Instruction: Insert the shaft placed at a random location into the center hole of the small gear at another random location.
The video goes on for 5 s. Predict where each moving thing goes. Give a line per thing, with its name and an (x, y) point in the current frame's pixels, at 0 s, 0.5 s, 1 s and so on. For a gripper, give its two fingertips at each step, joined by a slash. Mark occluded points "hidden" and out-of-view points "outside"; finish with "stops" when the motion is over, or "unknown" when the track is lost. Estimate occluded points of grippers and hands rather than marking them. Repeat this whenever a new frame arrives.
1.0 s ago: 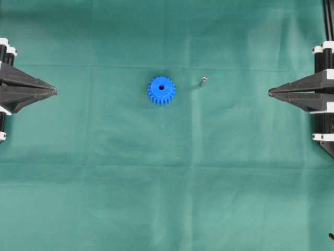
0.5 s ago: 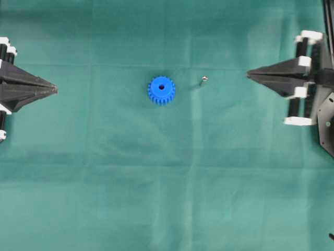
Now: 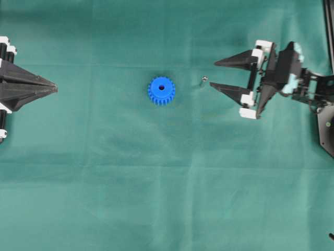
small metal shaft: (204, 81) (204, 81) (204, 80) (206, 75) (203, 72) (178, 75) (163, 78) (162, 80) (162, 79) (162, 80) (161, 83)
robot's right gripper: (213, 83)/(220, 59) (201, 82)/(210, 62) (203, 77)/(206, 70) (204, 72)/(207, 64) (203, 69)/(206, 61) (172, 74)/(174, 66) (160, 76)/(162, 67) (160, 79)/(162, 71) (159, 75)/(161, 67) (158, 79)/(160, 70) (158, 80)/(161, 72)

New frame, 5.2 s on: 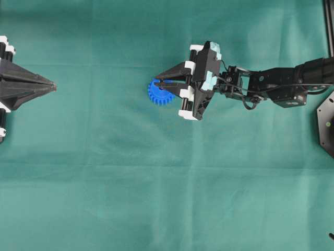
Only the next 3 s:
robot's right gripper: (158, 81)/(161, 72) (155, 83)/(158, 76) (157, 84)/(159, 76) (154, 92)/(162, 67) (154, 82)/(162, 54) (184, 84)/(192, 55) (228, 92)/(234, 62)

